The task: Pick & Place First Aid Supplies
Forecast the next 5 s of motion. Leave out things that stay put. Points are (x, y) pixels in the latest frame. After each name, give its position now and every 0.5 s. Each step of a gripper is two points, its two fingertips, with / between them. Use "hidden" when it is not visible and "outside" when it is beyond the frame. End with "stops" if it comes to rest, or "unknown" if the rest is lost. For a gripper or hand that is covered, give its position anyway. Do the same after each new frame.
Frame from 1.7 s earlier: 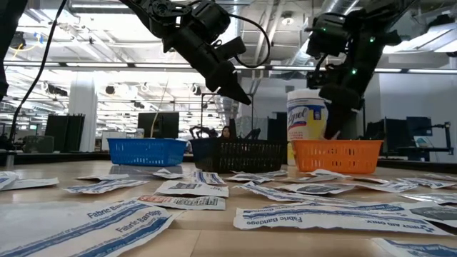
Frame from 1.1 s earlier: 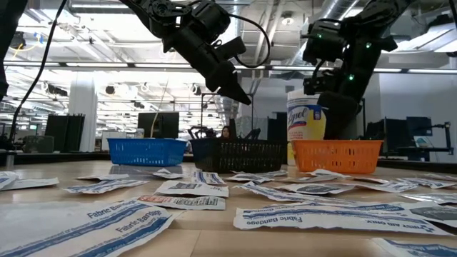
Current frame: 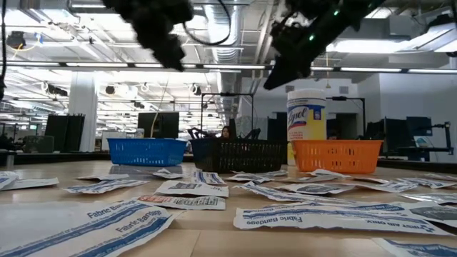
small white and red packet: (102, 177) (102, 177) (102, 177) (102, 176) (107, 177) (109, 177) (109, 177) (112, 176) (121, 173) (128, 170) (132, 167)
robot's left gripper: (177, 71)/(174, 66) (133, 112)/(120, 100) (109, 160)/(87, 153) (103, 180)/(86, 176) (85, 183)/(84, 183) (98, 171)/(90, 165) (101, 175)/(88, 168) (91, 190)/(88, 190) (117, 171)/(117, 171) (130, 156)/(129, 156) (115, 164)/(112, 166)
robot's right gripper: (263, 89)/(265, 90) (237, 97)/(239, 95) (226, 89)/(230, 86) (229, 92)/(233, 89) stops

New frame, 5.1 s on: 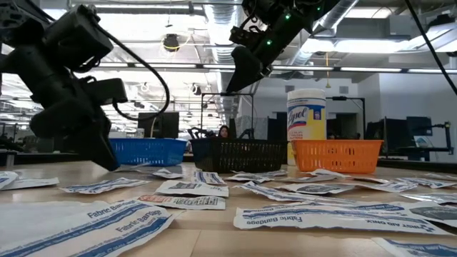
small white and red packet: (132, 167) (137, 167) (138, 167) (138, 168) (139, 169) (140, 169) (140, 169) (153, 169) (169, 169) (208, 162) (261, 150)
black plastic basket: (239, 155) (239, 155) (239, 155) (241, 155) (242, 155) (243, 155) (243, 155) (247, 155) (252, 156) stops
robot's left gripper: (115, 168)/(112, 169) (112, 174)/(112, 174) (120, 168)/(120, 169) (123, 167)/(122, 167) (123, 167)/(123, 167) (126, 164)/(126, 165) (128, 163)/(128, 163) (129, 162)/(129, 162) (131, 161)/(131, 161) stops
robot's right gripper: (228, 91)/(234, 90) (228, 91)/(234, 90) (208, 75)/(212, 84) (171, 119)/(172, 119) (158, 167)/(159, 161) (152, 168)/(154, 161) (156, 170)/(157, 166) (161, 171)/(161, 171) (182, 167)/(182, 167) (187, 132)/(187, 132) (267, 96)/(267, 96)

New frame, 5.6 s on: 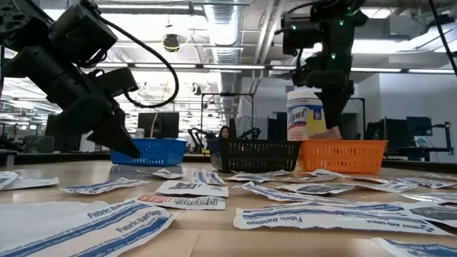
square white wipe packet: (164, 173) (164, 173) (164, 173) (164, 173) (164, 173) (164, 173) (164, 173) (166, 174) (171, 174) stops
robot's left gripper: (138, 155)/(138, 155) (151, 142)/(151, 142) (155, 138)/(154, 138) (156, 136)/(156, 136) (157, 130)/(150, 127) (164, 172)/(161, 170) (168, 163)/(164, 159) (177, 174)/(173, 172) (170, 174)/(170, 174) (169, 157)/(169, 157) (150, 170)/(144, 165)
robot's right gripper: (330, 128)/(330, 128) (331, 122)/(332, 122) (347, 109)/(348, 110) (346, 91)/(345, 94) (277, 47)/(277, 50) (269, 76)/(270, 77) stops

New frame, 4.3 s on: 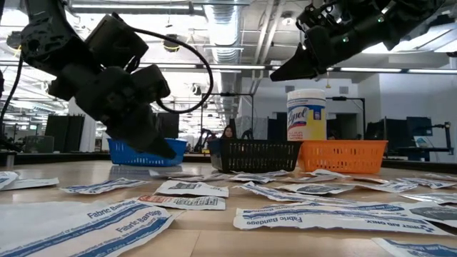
square white wipe packet: (174, 174) (174, 174) (174, 174) (177, 174) (182, 174) (187, 174) (187, 174) (187, 174) (187, 174) (185, 173) (183, 172)
black plastic basket: (254, 156) (254, 156) (254, 156) (254, 156) (254, 156) (254, 156) (254, 156) (254, 156) (254, 156) (249, 155) (243, 155)
robot's left gripper: (171, 155)/(171, 155) (153, 168)/(149, 164) (156, 168)/(145, 169) (159, 167)/(147, 171) (155, 172)/(152, 173) (162, 166)/(162, 166) (165, 164)/(160, 166) (171, 156)/(160, 160) (168, 165)/(156, 170) (175, 168)/(164, 173) (172, 168)/(162, 172)
robot's right gripper: (270, 79)/(271, 79) (270, 79)/(271, 79) (271, 79)/(271, 80) (271, 79)/(271, 80) (271, 79)/(271, 80) (271, 79)/(271, 80) (253, 98)/(252, 98) (214, 154)/(214, 154) (213, 164)/(213, 164) (207, 182)/(207, 182) (213, 173)/(213, 173)

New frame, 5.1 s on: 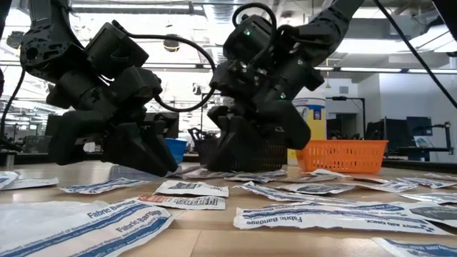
square white wipe packet: (183, 171) (183, 172) (183, 172) (179, 170) (176, 171) (181, 169) (188, 159) (200, 119) (212, 78) (214, 65) (212, 58)
robot's left gripper: (171, 169)/(161, 173) (170, 170)/(161, 174) (170, 171)/(160, 174) (175, 165)/(166, 168) (159, 152)/(152, 153) (172, 170)/(163, 173) (180, 152)/(173, 154) (184, 86)/(179, 84) (191, 82)/(187, 84) (199, 75)/(196, 76) (204, 50)/(200, 49)
robot's right gripper: (209, 168)/(209, 168) (205, 163)/(205, 163) (203, 161)/(201, 160) (205, 179)/(196, 169) (203, 181)/(194, 171) (200, 180)/(192, 170) (197, 177)/(196, 176) (219, 92)/(219, 92) (220, 72)/(220, 72) (218, 68)/(218, 68) (215, 61)/(215, 61)

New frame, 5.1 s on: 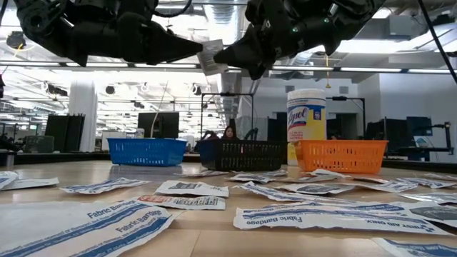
square white wipe packet: (212, 57) (212, 57) (209, 55) (204, 52) (220, 57) (224, 58) (225, 62) (225, 63) (235, 80) (248, 104) hidden
robot's left gripper: (204, 48)/(201, 47) (203, 45)/(203, 45) (203, 45)/(203, 45) (206, 34)/(206, 34) (217, 44)/(217, 44) (217, 50)/(217, 50) (217, 55)/(217, 55) (217, 55)/(217, 55) (216, 58)/(216, 58) stops
robot's right gripper: (215, 60)/(215, 60) (214, 61)/(214, 61) (212, 55)/(213, 57) (209, 44)/(212, 48) (207, 59)/(208, 60) (209, 62)/(210, 62) (212, 65)/(214, 66) (219, 80)/(220, 80) (229, 98)/(229, 98) (250, 121)/(250, 120) (246, 131)/(245, 125)

